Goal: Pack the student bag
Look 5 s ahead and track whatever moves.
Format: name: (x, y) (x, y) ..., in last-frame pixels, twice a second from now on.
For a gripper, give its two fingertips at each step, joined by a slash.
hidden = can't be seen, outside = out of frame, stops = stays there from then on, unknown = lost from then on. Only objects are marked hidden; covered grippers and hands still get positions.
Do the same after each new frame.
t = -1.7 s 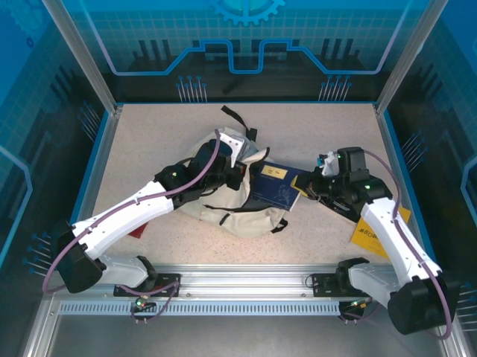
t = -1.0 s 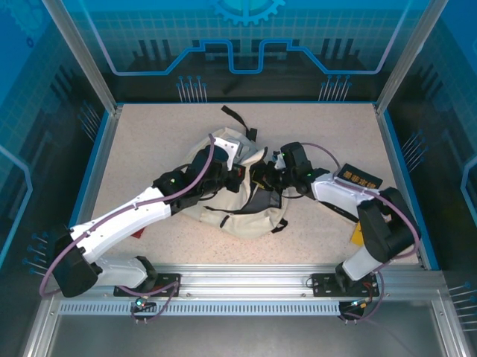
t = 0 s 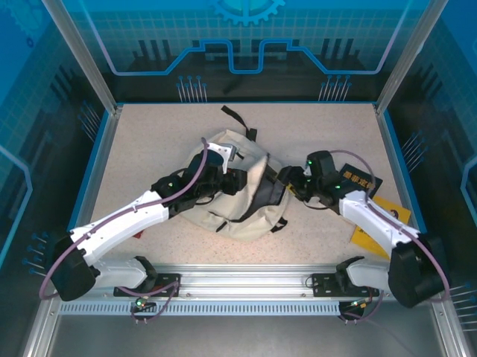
beige backpack: (231, 185) (228, 183) (224, 181) (221, 178) (214, 176) stops
black book with antlers: (351, 193) (351, 193) (351, 193) (351, 193) (351, 193) (347, 193) (342, 194) (330, 196) (305, 203) stops
robot's left gripper: (234, 172)/(245, 175) (209, 200)/(227, 192) (217, 210)/(227, 202) (199, 200)/(208, 192) (184, 188)/(198, 177) (176, 184)/(197, 171) (175, 186)/(197, 173) (179, 186)/(200, 173) (186, 187)/(208, 175) (228, 186)/(250, 181) (268, 195)/(285, 194)
robot's right gripper: (279, 177)/(287, 186) (299, 180)/(314, 191) (276, 185)/(291, 191) (245, 190)/(257, 192) (245, 181)/(265, 184) (311, 180)/(333, 187) (321, 191)/(334, 195) (298, 199)/(309, 201) (278, 203)/(290, 204) (319, 195)/(335, 203) (318, 200)/(330, 206)

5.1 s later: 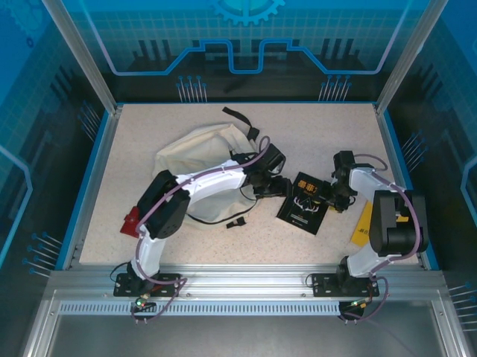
black book with antlers: (305, 203) (298, 205) (298, 201) (297, 196) (297, 191) (284, 183) (272, 176) (263, 171) (257, 164) (250, 153) (252, 152)
robot's left gripper: (271, 196)/(288, 195) (277, 204)/(289, 203) (275, 205)/(284, 205) (274, 204)/(284, 205) (247, 173)/(269, 169) (239, 182)/(256, 173) (251, 176)/(263, 164) (251, 173)/(255, 167) (247, 163)/(249, 160) (238, 152)/(240, 149) (244, 154)/(246, 150)
robot's right gripper: (317, 202)/(330, 208) (311, 202)/(321, 207) (307, 194)/(315, 197) (312, 196)/(312, 196) (307, 184)/(307, 184) (292, 171)/(292, 171) (281, 164)/(281, 164) (280, 164)/(280, 164) (280, 161)/(290, 170) (276, 174)/(282, 192) (270, 161)/(272, 183)

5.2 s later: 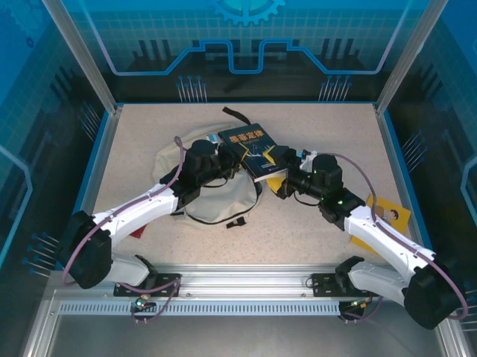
black book with antlers: (253, 152) (253, 151) (266, 158) (291, 164) (296, 169) (298, 171) (299, 170) (287, 174) (261, 182) (240, 179) (240, 167)
robot's left gripper: (246, 153)/(247, 149) (244, 154)/(244, 150) (232, 167)/(237, 154) (216, 179)/(233, 174) (227, 195)/(246, 203) (222, 200)/(234, 212) (228, 199)/(230, 202) (225, 169)/(226, 170) (225, 157)/(225, 157) stops
robot's right gripper: (265, 153)/(267, 176) (266, 163)/(266, 169) (273, 167)/(274, 170) (297, 171)/(299, 174) (302, 177)/(304, 179) (306, 176)/(308, 178) (306, 176)/(308, 178) (302, 176)/(304, 178) (275, 187)/(277, 189) (251, 184)/(253, 186) (254, 172)/(255, 174)

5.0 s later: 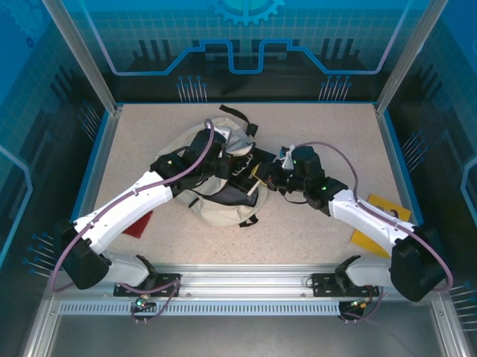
black book with antlers: (240, 167) (230, 165) (223, 164) hidden hidden hidden hidden hidden hidden hidden hidden
yellow book: (381, 227) (381, 227) (381, 227) (381, 227) (381, 227) (381, 227) (380, 226) (380, 226) (340, 210) (322, 203) (321, 203)
robot's left gripper: (224, 157)/(225, 158) (225, 156)/(225, 156) (224, 156)/(225, 156) (223, 154)/(224, 155) (227, 168)/(228, 168) (223, 178)/(243, 182) (220, 177)/(245, 182) (221, 175)/(247, 179) (230, 179)/(255, 181) (262, 191)/(284, 192) (288, 204)/(302, 202)
robot's right gripper: (254, 172)/(255, 174) (240, 174)/(242, 176) (224, 169)/(226, 171) (217, 166)/(224, 175) (252, 178)/(262, 187) (326, 178)/(347, 193) (352, 201)/(371, 221) (347, 205)/(365, 225) (317, 188)/(333, 207) (304, 188)/(320, 205) (332, 203)/(343, 213)

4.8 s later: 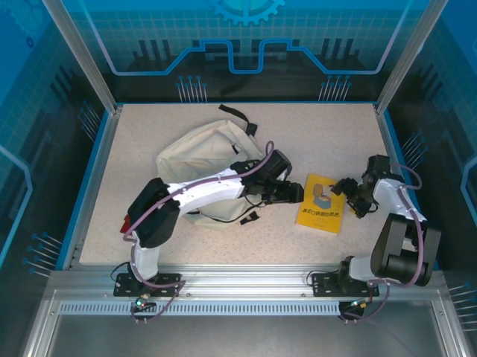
yellow book: (321, 203) (321, 203) (319, 202) (318, 201) (316, 198) (305, 184) (282, 170) (265, 163) (263, 161) (255, 158) (238, 149)
robot's left gripper: (282, 200)/(300, 199) (292, 205)/(305, 202) (295, 209)/(306, 206) (295, 209)/(303, 206) (293, 206)/(305, 203) (267, 180)/(287, 173) (244, 176)/(260, 164) (250, 171)/(258, 157) (254, 169)/(259, 159) (248, 160)/(249, 158) (226, 150)/(227, 148)
robot's right gripper: (334, 194)/(349, 209) (330, 204)/(340, 213) (327, 206)/(338, 214) (329, 204)/(335, 208) (331, 200)/(331, 200) (320, 182)/(320, 182) (293, 169)/(293, 169) (276, 163)/(276, 163) (275, 160)/(275, 160) (276, 161)/(280, 164) (271, 165)/(282, 181)

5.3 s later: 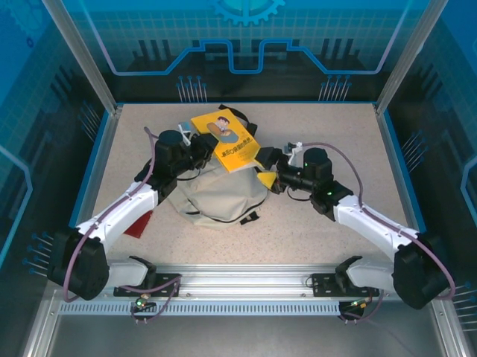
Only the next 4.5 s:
yellow book: (227, 140) (223, 128) (225, 131) (240, 139) (292, 147) (320, 161) (320, 161) (318, 164) (306, 173) (292, 180)
robot's left gripper: (217, 142)/(219, 139) (214, 132)/(214, 129) (213, 134)/(213, 131) (207, 158)/(216, 143) (213, 180)/(234, 178) (236, 196)/(253, 204) (234, 202)/(244, 208) (237, 196)/(238, 197) (235, 159)/(236, 159) (239, 160)/(239, 160)
robot's right gripper: (252, 157)/(258, 174) (240, 142)/(240, 163) (239, 142)/(237, 151) (252, 151)/(252, 154) (304, 155)/(306, 157) (326, 170)/(328, 172) (326, 170)/(328, 172) (326, 172)/(328, 174) (317, 177)/(319, 179) (293, 191)/(294, 193)

